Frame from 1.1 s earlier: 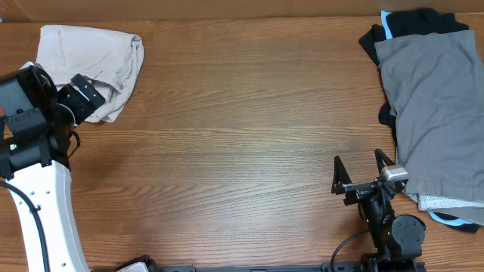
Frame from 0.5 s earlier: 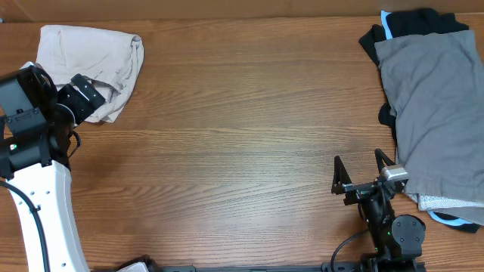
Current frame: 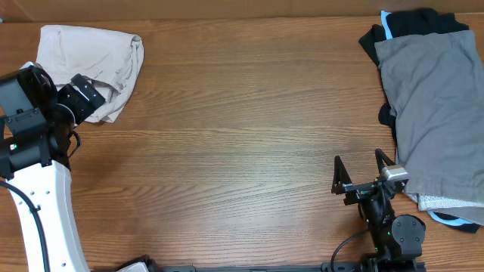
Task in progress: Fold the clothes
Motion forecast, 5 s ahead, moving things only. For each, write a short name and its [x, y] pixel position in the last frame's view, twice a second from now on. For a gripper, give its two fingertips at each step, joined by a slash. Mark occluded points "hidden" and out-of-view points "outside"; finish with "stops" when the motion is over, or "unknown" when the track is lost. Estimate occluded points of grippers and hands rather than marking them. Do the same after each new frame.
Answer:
robot's left gripper: [58, 115]/[91, 87] [80, 126]/[118, 104] [112, 147]/[153, 142] [129, 153]/[171, 157] [132, 159]/[172, 161] stops

